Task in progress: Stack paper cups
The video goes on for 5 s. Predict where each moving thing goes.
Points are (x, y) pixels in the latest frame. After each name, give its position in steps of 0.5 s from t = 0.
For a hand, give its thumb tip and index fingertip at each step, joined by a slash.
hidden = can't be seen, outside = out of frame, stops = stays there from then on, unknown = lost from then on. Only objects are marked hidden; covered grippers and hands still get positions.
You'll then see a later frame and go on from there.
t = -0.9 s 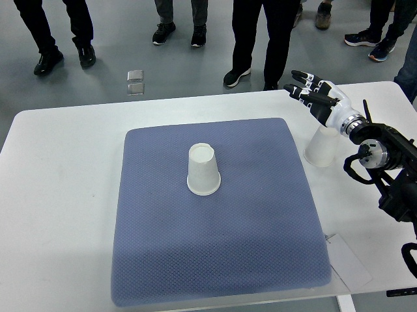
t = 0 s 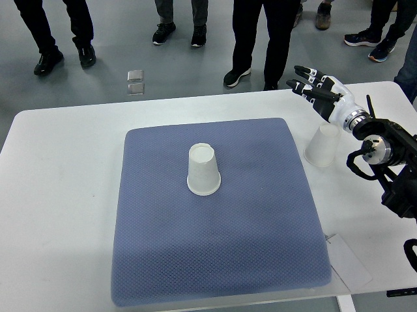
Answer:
white paper cup: (323, 146) (323, 146) (323, 146) (323, 146) (323, 146) (323, 146) (323, 146) (323, 143) (324, 132) (276, 67) (199, 110)
five-fingered robot hand: (287, 82)/(295, 68) (289, 77)/(298, 62) (291, 75)/(299, 59) (307, 97)/(308, 73) (312, 128)/(304, 101) (319, 140)/(307, 116) (330, 144)/(317, 121) (328, 147)/(316, 125) (326, 134)/(318, 115) (283, 69)/(268, 48) (207, 112)/(184, 90)

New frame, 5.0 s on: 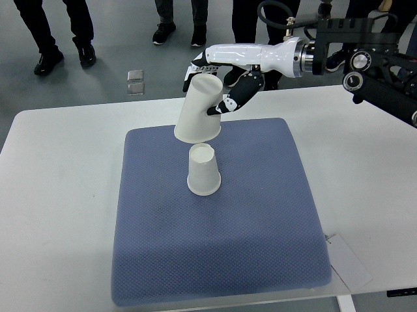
white paper cup: (199, 110) (203, 122) (206, 135) (202, 139) (201, 141) (203, 138) (201, 144) (203, 167) stops
five-fingered robot hand: (207, 112)/(184, 90) (209, 125)/(186, 105) (211, 138)/(188, 120) (206, 142)/(183, 124) (206, 144)/(182, 127) (208, 141)/(184, 125) (206, 148)/(183, 131) (215, 152)/(186, 132) (241, 94)/(227, 64) (289, 96)/(292, 73) (296, 97)/(303, 83)

